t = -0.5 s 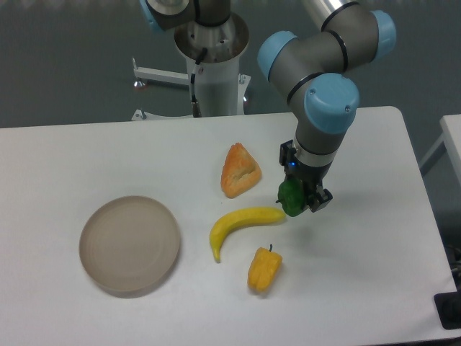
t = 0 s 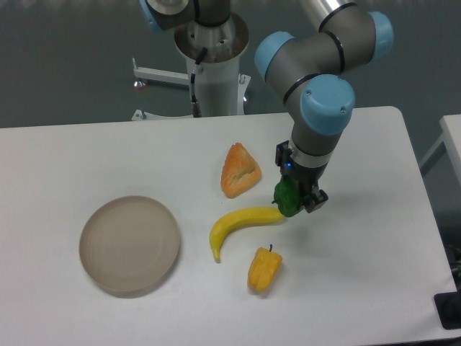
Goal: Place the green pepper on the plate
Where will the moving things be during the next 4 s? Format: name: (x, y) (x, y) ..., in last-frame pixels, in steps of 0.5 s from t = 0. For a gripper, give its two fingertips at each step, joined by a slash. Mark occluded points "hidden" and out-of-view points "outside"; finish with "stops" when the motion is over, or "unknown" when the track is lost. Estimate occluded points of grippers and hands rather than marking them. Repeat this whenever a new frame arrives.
green pepper: (290, 198) (224, 212) (159, 225) (121, 231) (118, 226) (114, 221) stops
robot gripper: (310, 210)/(286, 188) (241, 224)/(220, 203) (171, 237)/(154, 217) (149, 242)/(133, 222) (188, 237)/(171, 216) (228, 231)/(209, 210) (265, 221)/(247, 200) (302, 211)/(284, 190) (323, 205)/(305, 185)

